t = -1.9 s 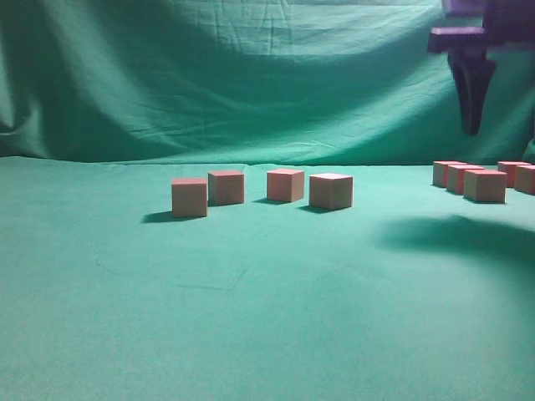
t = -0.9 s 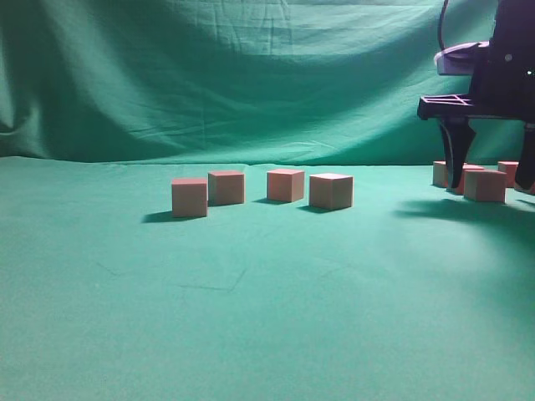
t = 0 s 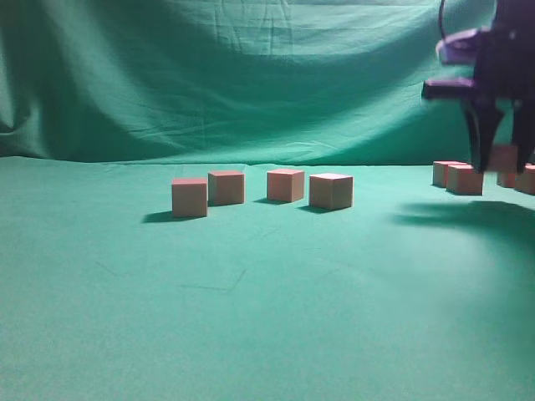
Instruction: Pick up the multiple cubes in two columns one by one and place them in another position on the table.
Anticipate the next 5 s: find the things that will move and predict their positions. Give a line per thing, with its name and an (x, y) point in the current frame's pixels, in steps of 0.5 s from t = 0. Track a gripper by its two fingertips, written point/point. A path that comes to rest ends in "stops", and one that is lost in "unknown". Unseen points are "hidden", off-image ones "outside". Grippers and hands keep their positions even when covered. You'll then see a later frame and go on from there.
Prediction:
pink cube: (499, 158) (439, 5) (272, 59) (239, 136) (214, 194) (213, 197) (213, 200) (213, 203) stops
black two-finger gripper: (481, 172)/(520, 172) outside (249, 77)/(301, 81) (220, 156)/(265, 152) (198, 217)/(237, 207) (197, 219)/(237, 210) (197, 221)/(237, 212) (197, 224)/(238, 216) (190, 229)/(245, 219) (166, 180)/(246, 170) (174, 37)/(253, 36)

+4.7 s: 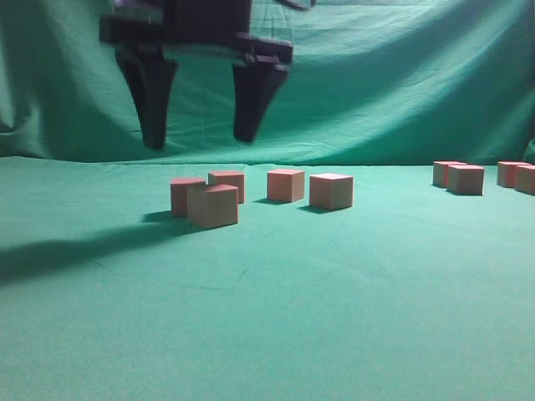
pink cube: hidden hidden hidden hidden hidden hidden hidden (500, 11) (324, 35) (297, 152) (280, 176)
black two-finger gripper: (155, 149)/(244, 140) (260, 35)/(328, 34) (499, 30)/(533, 30) (533, 122)/(533, 122) (533, 184)/(533, 184) (533, 192)/(533, 192) (533, 165)/(533, 165) (482, 28)/(523, 26) (305, 53)/(347, 51) (284, 175)/(317, 162) (268, 200)/(299, 186)

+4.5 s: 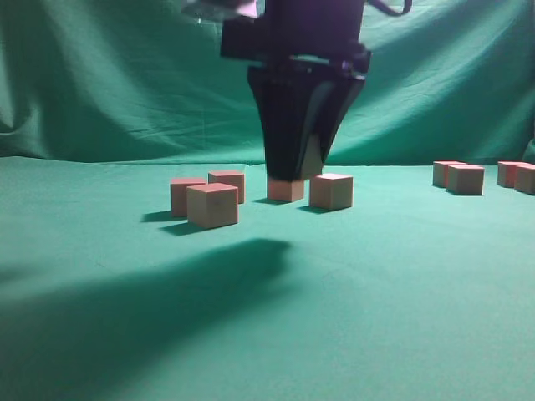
pink cube: (297, 157) (279, 177) (262, 196) (260, 202) (258, 207) (257, 211) stops
black two-finger gripper: (284, 180)/(317, 167) (267, 200)/(298, 186) (251, 221)/(280, 206) (249, 226)/(279, 210) (248, 232)/(277, 215) (245, 236)/(278, 219) (233, 244)/(288, 212) outside outside outside (440, 148)/(504, 148)

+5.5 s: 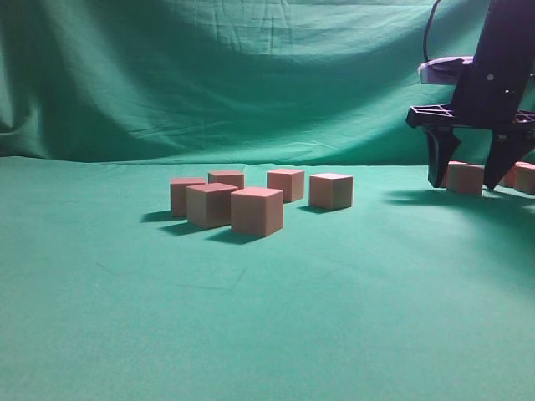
pink cube: (465, 180) (469, 168) (458, 41) hidden hidden (362, 61) (327, 138) (317, 183) (308, 214) (311, 217) (314, 219)
black two-finger gripper: (436, 186)/(490, 188) (448, 178)/(486, 173) (436, 53)/(477, 46) outside outside (323, 74)/(394, 74) (294, 158)/(353, 150) (287, 204)/(342, 190) (279, 235)/(333, 221) (279, 237)/(336, 223) (280, 239)/(339, 225)

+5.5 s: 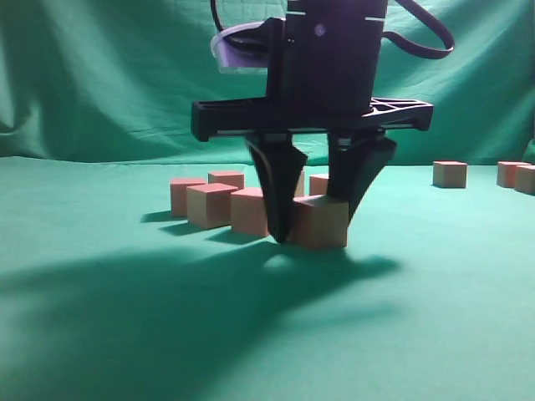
pink cube: (531, 180) (531, 180) (531, 180) (531, 180) (531, 180) (531, 180) (531, 180) (531, 180) (532, 176) (443, 49) hidden
black two-finger gripper: (280, 241)/(342, 227) (274, 156)/(374, 145) outside outside outside (533, 124)/(533, 124) (507, 171)/(533, 170) (511, 185)/(533, 182) (521, 182)/(533, 179) (428, 52)/(462, 46) outside

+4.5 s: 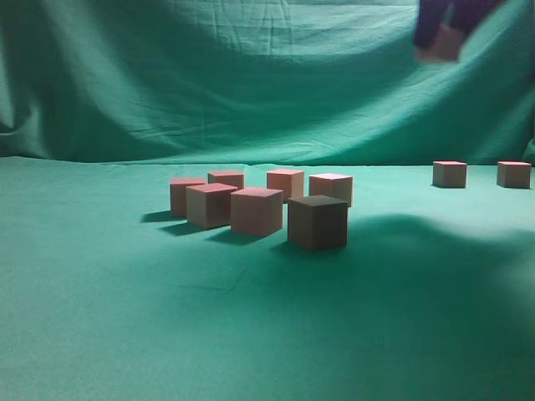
pink cube: (440, 44) hidden hidden hidden (299, 117) (330, 169) (326, 207) (315, 237) (311, 242) stops
black two-finger gripper: (424, 47)/(459, 41) outside outside outside (266, 128)/(336, 113) (302, 181)/(359, 159) (300, 221)/(352, 199) (289, 250)/(340, 228) (285, 256)/(335, 234) stops

